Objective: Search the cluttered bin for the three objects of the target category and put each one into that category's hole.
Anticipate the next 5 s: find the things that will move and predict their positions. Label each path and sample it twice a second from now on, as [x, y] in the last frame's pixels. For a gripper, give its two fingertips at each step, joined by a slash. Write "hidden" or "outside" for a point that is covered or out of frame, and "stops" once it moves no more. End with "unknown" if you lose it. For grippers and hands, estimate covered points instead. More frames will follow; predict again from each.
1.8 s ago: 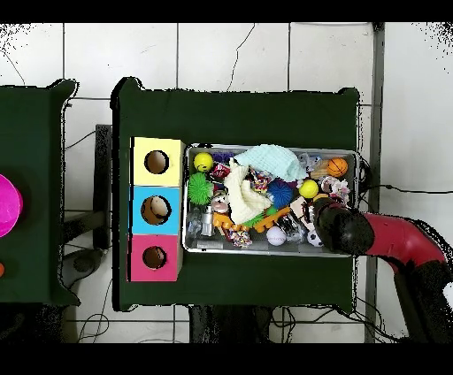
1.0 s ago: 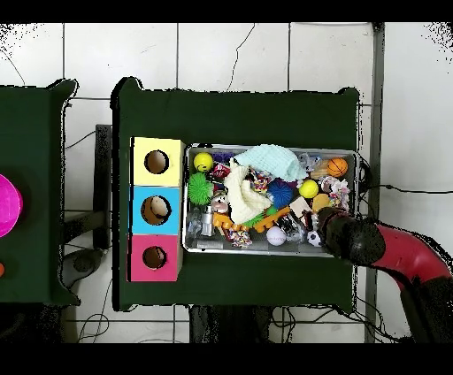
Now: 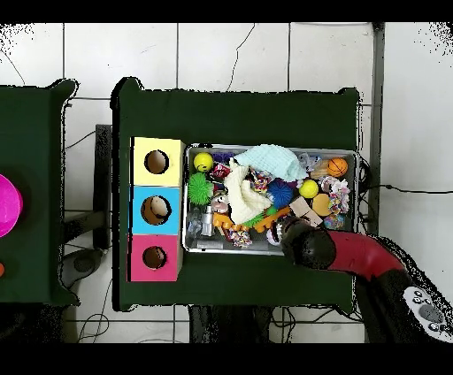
gripper: [279, 222]/[292, 219] [277, 219]/[290, 219] [263, 223]/[276, 225] [252, 229]/[264, 233] [250, 235]/[262, 239] [252, 230]/[264, 234] [256, 229]/[268, 233] [257, 230]/[269, 233] [259, 233]/[270, 235] [260, 236]/[272, 237] [268, 238]/[281, 240]

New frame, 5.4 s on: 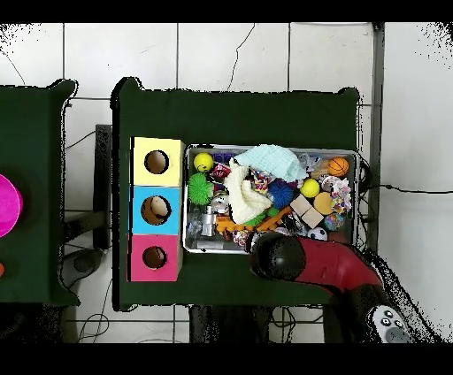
cream knitted cloth: [244, 194] [244, 194] [244, 194] [244, 193] [244, 189] [248, 187] [260, 195] [270, 205] [265, 205] [259, 203] [258, 202]
green spiky ball: [253, 214] [253, 214] [253, 214] hidden hidden hidden [276, 221] [278, 223] hidden hidden hidden
gripper: [260, 239]/[274, 241] [237, 239]/[251, 241] [234, 237]/[247, 239] [237, 225]/[250, 229] [241, 205]/[253, 209] [246, 201]/[258, 206] [277, 208]/[288, 214] [307, 217]/[318, 223] [291, 208]/[304, 212] [260, 205]/[274, 208] [255, 207]/[269, 211]

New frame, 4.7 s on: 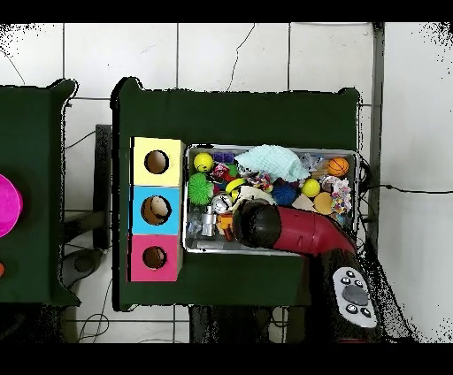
cream knitted cloth: [258, 202] [258, 202] [257, 201] [257, 200] [258, 198] [264, 196] [272, 196] [269, 197] [258, 192] stops
gripper: [256, 206]/[270, 209] [253, 208]/[266, 212] [242, 205]/[255, 210] [235, 195]/[248, 200] [238, 186]/[250, 191] [263, 185]/[275, 191] [290, 190]/[301, 197] [281, 191]/[292, 198] [254, 194]/[267, 198] [242, 198]/[255, 203] [230, 199]/[243, 204]

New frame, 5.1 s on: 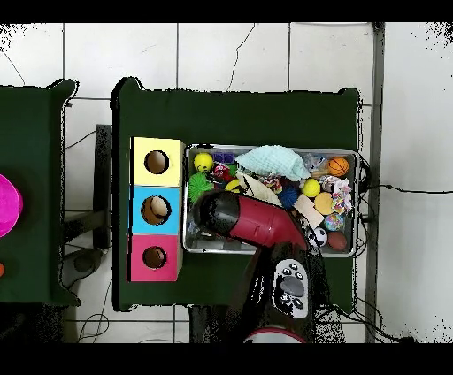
cream knitted cloth: [258, 192] [259, 192] [259, 192] [261, 192] [275, 198] [273, 199] [270, 199] stops
silver can: hidden hidden hidden hidden [243, 193] [236, 192] [231, 190] stops
gripper: [227, 199]/[240, 205] [223, 202]/[235, 207] [225, 198]/[236, 204] [239, 194]/[250, 200] [274, 201]/[285, 207] [270, 203]/[282, 209] [262, 202]/[274, 207] [258, 204]/[270, 209] [249, 207]/[261, 212] [233, 207]/[246, 212] [232, 209]/[244, 214]

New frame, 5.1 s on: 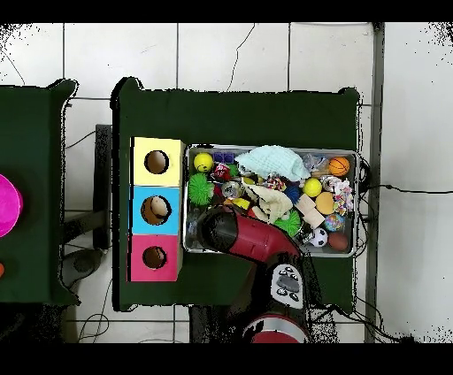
gripper: [231, 211]/[244, 216] [233, 214]/[245, 219] [234, 213]/[246, 219] [237, 198]/[249, 204] [238, 184]/[251, 190] [247, 165]/[259, 171] [259, 156]/[271, 162] [258, 159]/[270, 165] [258, 155]/[269, 161] [258, 157]/[269, 163] [254, 174]/[266, 181]

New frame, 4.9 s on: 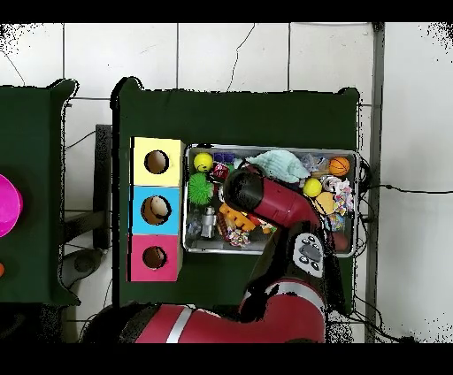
gripper: [256, 169]/[267, 175] [249, 185]/[261, 192] [248, 188]/[259, 195] [248, 189]/[259, 195] [249, 190]/[260, 197] [250, 189]/[262, 196] [258, 182]/[270, 188] [271, 179]/[282, 185] [289, 179]/[300, 185] [282, 178]/[294, 184] [271, 176]/[283, 181]

